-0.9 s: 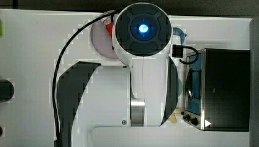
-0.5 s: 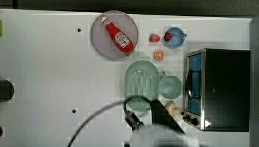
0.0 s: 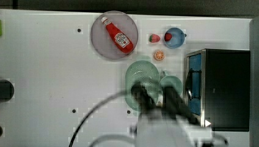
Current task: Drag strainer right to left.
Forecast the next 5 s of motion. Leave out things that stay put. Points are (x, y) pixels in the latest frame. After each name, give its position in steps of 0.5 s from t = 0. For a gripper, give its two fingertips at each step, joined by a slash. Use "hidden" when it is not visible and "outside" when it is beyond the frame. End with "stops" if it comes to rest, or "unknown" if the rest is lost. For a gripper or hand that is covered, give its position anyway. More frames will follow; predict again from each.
green oval strainer: (142, 86) (142, 86) (142, 86) (141, 87) (134, 86) (119, 86) (108, 88) (94, 87) (80, 84) (69, 84) (57, 84)
gripper: (159, 116)/(141, 91) (138, 102)/(133, 83) (136, 102)/(135, 86) (134, 99)/(134, 83) (123, 100)/(122, 84) (107, 100)/(105, 83) (95, 101)/(96, 85) (81, 97)/(82, 81) (68, 98)/(68, 82) (55, 99)/(56, 83) (46, 98)/(45, 82)

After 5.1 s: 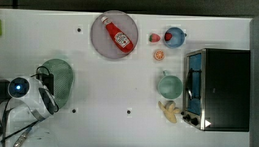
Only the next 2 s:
gripper: (46, 99)/(46, 82) (50, 104)/(50, 87) (56, 88)/(50, 67) (141, 77)/(128, 49) (193, 104)/(181, 78)

